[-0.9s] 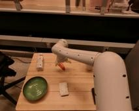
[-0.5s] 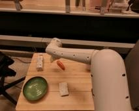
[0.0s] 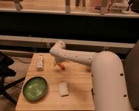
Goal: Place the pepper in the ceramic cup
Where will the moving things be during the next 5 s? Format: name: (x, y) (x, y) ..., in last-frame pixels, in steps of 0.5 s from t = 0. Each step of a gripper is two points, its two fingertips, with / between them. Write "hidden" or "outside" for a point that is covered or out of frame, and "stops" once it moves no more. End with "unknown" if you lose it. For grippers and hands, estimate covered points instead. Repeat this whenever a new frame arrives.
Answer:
red pepper: (61, 65) (61, 65) (61, 65) (61, 65) (61, 65) (61, 65) (62, 66) (63, 66) (63, 64) (64, 62) (66, 60)
robot's right gripper: (68, 64)/(56, 67) (68, 63)/(56, 67) (69, 63)/(57, 67) (69, 65)/(57, 69) (70, 67)/(58, 70) (69, 68)/(60, 71) (66, 70)/(63, 71) (65, 70)/(65, 70) (65, 69)/(64, 69) (67, 67)/(66, 67) (68, 66)/(67, 66)

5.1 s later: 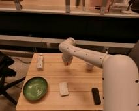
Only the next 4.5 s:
red pepper: (66, 60) (71, 59) (76, 59) (81, 59) (85, 59) (87, 59) (89, 58) (90, 58) (91, 58) (91, 60)
robot's right gripper: (69, 66)/(68, 66) (73, 64)/(72, 64) (79, 65)/(78, 65) (83, 64)/(82, 64) (86, 65)/(86, 65) (89, 65)/(88, 65) (90, 64)/(89, 64) (93, 64)/(89, 64) (97, 64)/(87, 63) (97, 64)/(90, 64)

